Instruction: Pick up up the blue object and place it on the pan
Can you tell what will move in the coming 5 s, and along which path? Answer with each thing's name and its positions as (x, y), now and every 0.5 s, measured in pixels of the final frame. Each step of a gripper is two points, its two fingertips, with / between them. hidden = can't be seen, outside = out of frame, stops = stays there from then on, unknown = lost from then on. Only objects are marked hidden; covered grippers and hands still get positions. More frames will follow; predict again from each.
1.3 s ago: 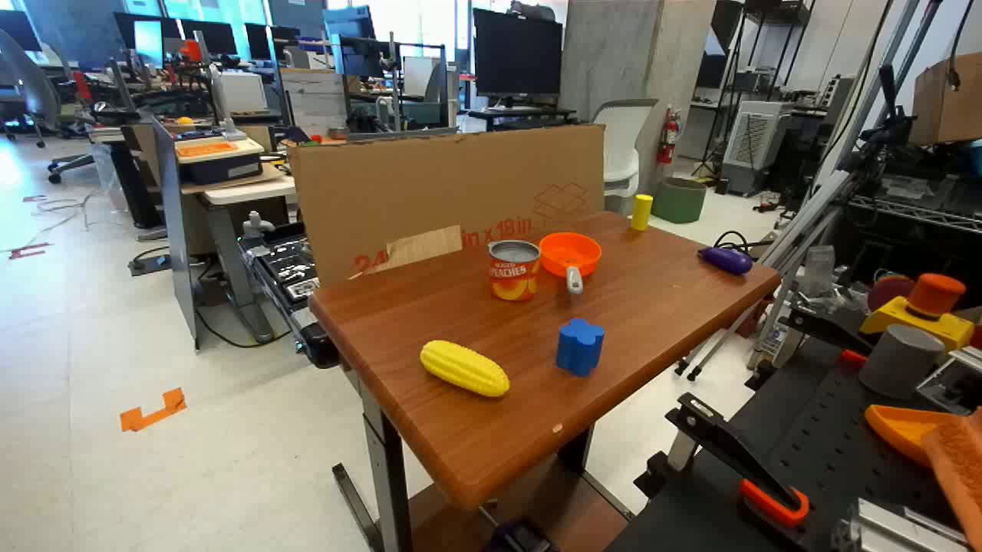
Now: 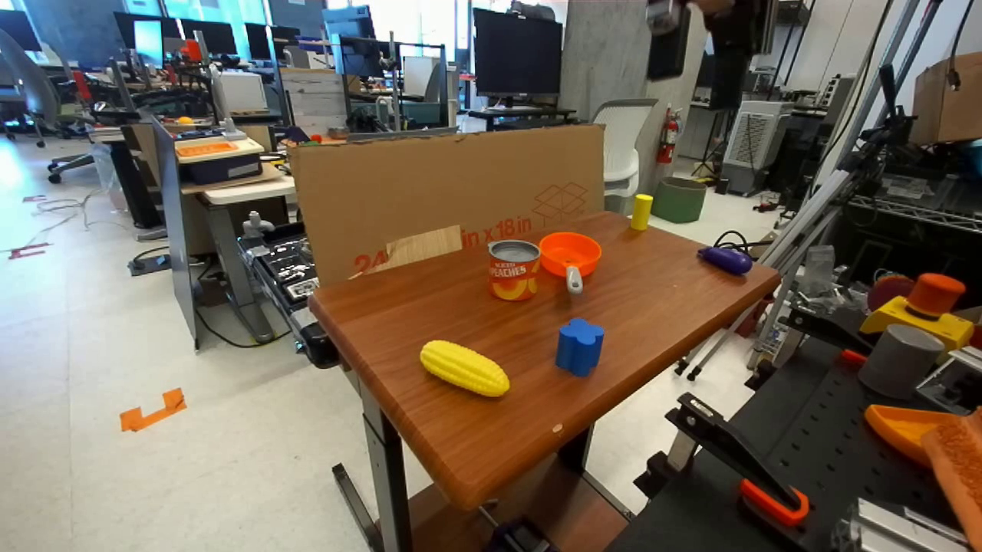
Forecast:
blue block: (580, 347) (580, 347) (580, 347) (580, 347) (571, 348) (547, 278) (559, 148) (568, 144) (573, 184) (570, 223) (567, 246)
gripper: (725, 109)/(671, 80) (691, 204)/(642, 209) (642, 272)/(597, 297) (609, 327)/(565, 364) (583, 350)/(558, 373) (555, 294)/(530, 304) (570, 151)/(542, 150) (581, 150)/(554, 148) (586, 193)/(561, 194) (583, 231)/(558, 234) (588, 237)/(551, 244)

